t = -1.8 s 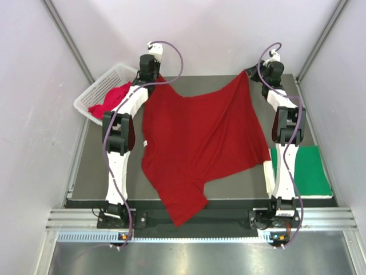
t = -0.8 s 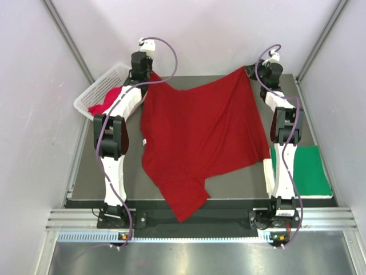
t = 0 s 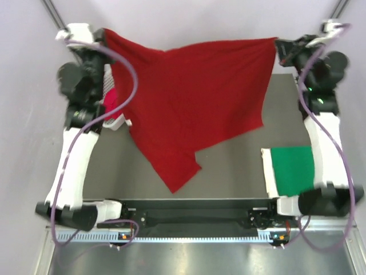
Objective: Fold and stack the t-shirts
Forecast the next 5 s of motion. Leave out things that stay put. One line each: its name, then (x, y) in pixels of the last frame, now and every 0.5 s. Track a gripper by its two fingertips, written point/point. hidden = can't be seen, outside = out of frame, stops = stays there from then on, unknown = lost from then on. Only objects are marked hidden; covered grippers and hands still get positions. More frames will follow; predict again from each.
dark red t-shirt: (189, 99) (175, 122) (197, 145) (201, 149) (198, 149) (198, 142) (198, 142) (197, 142) (197, 144) (198, 149) (199, 154)
robot's left gripper: (103, 30)/(103, 30) (27, 58)/(27, 58) (43, 20)/(43, 20) (137, 71)/(137, 71) (148, 83)/(148, 83) (147, 73)/(147, 73) (143, 73)/(143, 73) (139, 74)/(139, 74) (137, 85)/(137, 85) (134, 102)/(134, 102) (138, 128)/(138, 128)
robot's right gripper: (277, 40)/(277, 40) (325, 100)/(325, 100) (355, 64)/(355, 64) (264, 87)/(264, 87) (247, 77)/(247, 77) (245, 71)/(245, 71) (244, 76)/(244, 76) (245, 84)/(245, 84) (252, 87)/(252, 87) (258, 92)/(258, 92) (258, 104)/(258, 104)

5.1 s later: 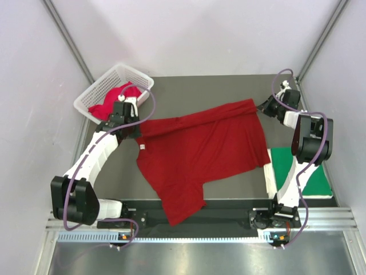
robot's left gripper: (138, 134)/(138, 134) (136, 136)/(136, 136) (139, 146)/(142, 145) (156, 148)/(159, 147) (155, 157)/(157, 156) (151, 154)/(153, 154) (149, 147)/(153, 146) (151, 122)/(154, 122) (148, 120)/(151, 119) (147, 120)/(150, 119) (146, 117)/(148, 116)
robot's right gripper: (258, 108)/(258, 108) (257, 111)/(257, 111) (260, 113)/(263, 115) (265, 124)/(270, 126) (263, 133)/(268, 135) (261, 135)/(264, 135) (266, 135)/(267, 136) (257, 108)/(263, 110) (249, 105)/(255, 107) (249, 105)/(249, 105) (254, 103)/(254, 103)

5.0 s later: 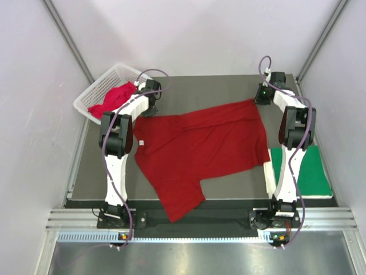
robot's left gripper: (146, 117)/(148, 116) (146, 115)/(149, 114) (146, 108)/(152, 107) (157, 148)/(162, 148) (147, 157)/(154, 155) (143, 172)/(149, 169) (146, 167)/(146, 167) (135, 164)/(135, 164) (128, 161)/(129, 161) (162, 161)/(165, 161) (160, 171)/(163, 170)
robot's right gripper: (254, 103)/(254, 103) (258, 102)/(258, 102) (261, 104)/(266, 105) (264, 115)/(269, 116) (261, 123)/(265, 125) (260, 122)/(265, 124) (260, 123)/(265, 124) (260, 123)/(265, 124) (261, 124)/(266, 125) (249, 142)/(251, 142) (254, 159)/(255, 160)

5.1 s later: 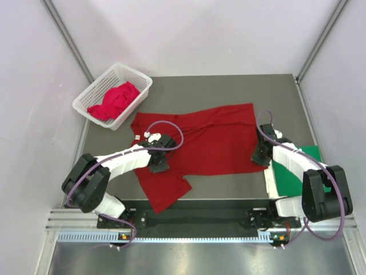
robot's left gripper: (157, 171)/(161, 170) (146, 171)/(150, 170) (151, 166)/(155, 165) (137, 140)/(145, 136) (140, 135)/(147, 131) (137, 133)/(144, 130) (136, 114)/(142, 113) (142, 115)/(148, 115) (145, 115)/(150, 115) (152, 114)/(156, 114) (156, 106)/(160, 105)
robot's right gripper: (255, 162)/(257, 163) (258, 166)/(260, 167) (257, 159)/(259, 160) (265, 166)/(267, 167) (252, 154)/(255, 155) (255, 161)/(258, 162) (251, 136)/(259, 139) (253, 125)/(260, 128) (252, 122)/(256, 123) (259, 123)/(259, 123) (263, 123)/(265, 123)

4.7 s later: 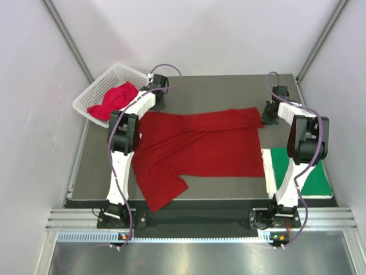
robot's left gripper: (154, 109)/(158, 109) (157, 108)/(161, 108) (143, 108)/(149, 108) (143, 114)/(150, 114) (140, 115)/(146, 115) (140, 112)/(140, 112) (137, 109)/(140, 109) (141, 116)/(146, 116) (141, 114)/(141, 114) (139, 112)/(139, 112) (144, 123)/(149, 123)
robot's right gripper: (265, 123)/(265, 123) (262, 120)/(265, 121) (255, 107)/(261, 109) (253, 109)/(258, 111) (253, 110)/(258, 111) (256, 110)/(256, 110) (256, 110)/(256, 110) (256, 109)/(256, 109) (256, 110)/(256, 110) (256, 110)/(256, 110) (255, 110)/(259, 112)

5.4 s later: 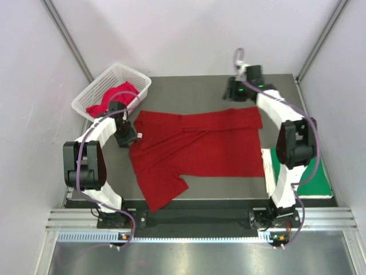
dark red t-shirt: (189, 150) (189, 150) (189, 150) (189, 150) (189, 150) (189, 150) (189, 150) (189, 150) (190, 150) (198, 150) (208, 150)
robot's left gripper: (130, 147)/(137, 144) (138, 146)/(144, 142) (141, 145)/(146, 142) (139, 140)/(143, 138) (140, 135)/(146, 133) (140, 145)/(146, 143) (144, 145)/(145, 145) (145, 145)/(145, 145) (142, 138)/(142, 138) (117, 81)/(117, 81) (154, 117)/(159, 116)
robot's right gripper: (223, 99)/(230, 99) (179, 120)/(183, 117) (170, 125)/(174, 122) (171, 127)/(176, 123) (207, 96)/(215, 96) (250, 114)/(256, 118) (259, 119)/(264, 123) (261, 125)/(266, 129) (262, 127)/(262, 127) (293, 84)/(293, 84) (277, 123)/(277, 123)

